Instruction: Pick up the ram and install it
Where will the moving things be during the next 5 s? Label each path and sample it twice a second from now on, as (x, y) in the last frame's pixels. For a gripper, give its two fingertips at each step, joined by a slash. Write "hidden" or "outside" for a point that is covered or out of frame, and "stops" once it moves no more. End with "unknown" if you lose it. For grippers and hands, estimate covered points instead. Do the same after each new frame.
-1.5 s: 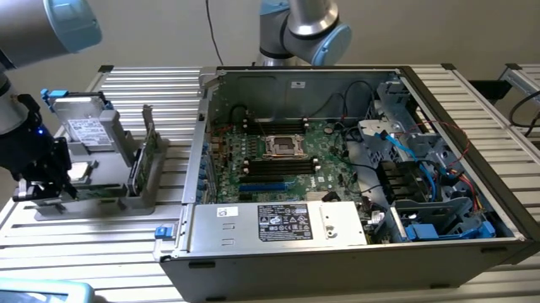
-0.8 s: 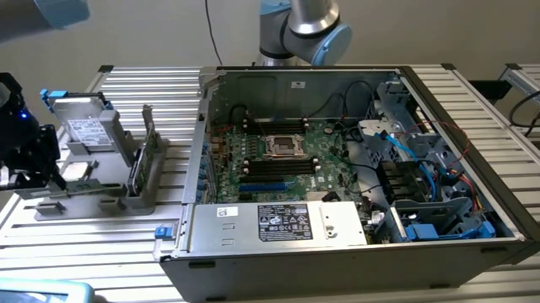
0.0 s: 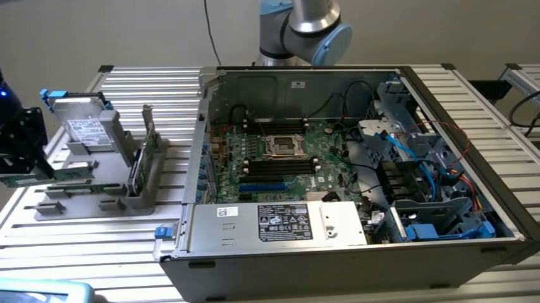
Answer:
green RAM stick: (46, 177) (39, 167) (32, 158) (22, 148) (19, 137) (30, 130) (43, 123) (57, 117) (70, 110) (83, 107) (95, 107)
gripper: (47, 179)/(46, 181) (38, 170)/(37, 172) (29, 161)/(28, 162) (21, 150)/(19, 152) (16, 138)/(14, 140) (27, 130)/(25, 132) (43, 123)/(42, 125) (59, 115)/(58, 117) (74, 107)/(74, 109) (78, 107)/(77, 109) (95, 106)/(94, 108)

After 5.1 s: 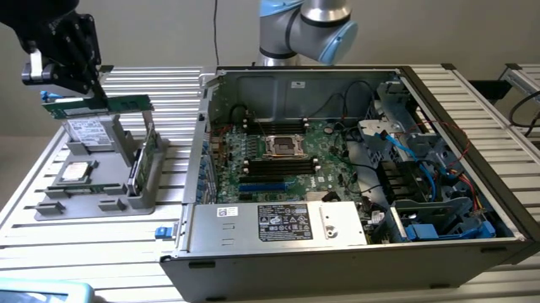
green RAM stick: (98, 107) (114, 107) (130, 107) (146, 108) (163, 108) (181, 108) (199, 108) (216, 109) (227, 109) (234, 110) (243, 112)
gripper: (98, 105)/(98, 107) (112, 106)/(111, 108) (130, 106)/(129, 108) (147, 106)/(146, 108) (165, 106)/(164, 107) (182, 106)/(182, 108) (200, 106)/(200, 108) (217, 106)/(217, 108) (230, 106)/(230, 108) (235, 107)/(235, 108) (244, 109)/(244, 110)

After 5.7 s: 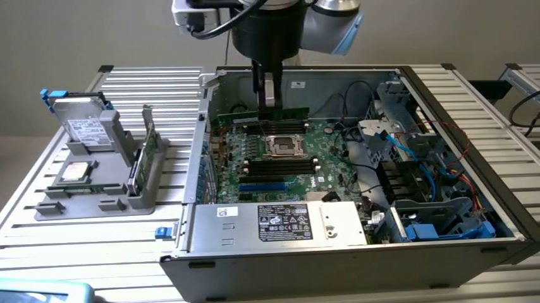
green RAM stick: (263, 117) (276, 121) (283, 124) (280, 125) (278, 127) (278, 126) (280, 125) stops
gripper: (265, 114)/(265, 115) (278, 117)/(279, 119) (287, 120)/(287, 122) (286, 122)/(287, 124) (281, 124)/(281, 126) (277, 126)/(277, 127) (282, 124)/(282, 126) (281, 120)/(282, 122) stops

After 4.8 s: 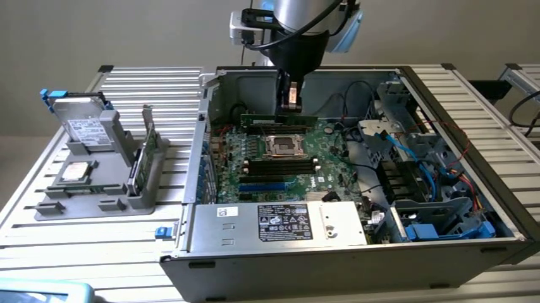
green RAM stick: (279, 121) (279, 121) (279, 121) (279, 121) (279, 124) (279, 127) (279, 130) (279, 133) (280, 137) (281, 141) (282, 146)
gripper: (280, 118)/(280, 119) (280, 118)/(280, 119) (280, 118)/(280, 119) (280, 118)/(280, 119) (280, 119)/(280, 120) (280, 123)/(280, 124) (280, 127)/(280, 128) (280, 131)/(280, 132) (282, 135)/(282, 136) (284, 138)/(284, 139) (285, 142)/(285, 143)

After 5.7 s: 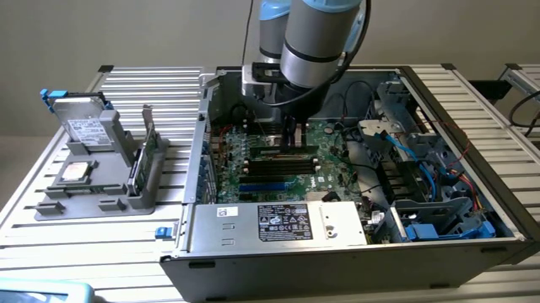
green RAM stick: (284, 151) (283, 154) (283, 156) (283, 159) (283, 160) (283, 162) stops
gripper: (285, 148)/(285, 149) (285, 152)/(285, 153) (284, 155)/(284, 156) (284, 157)/(284, 158) (284, 157)/(285, 158) (285, 159)/(285, 161) stops

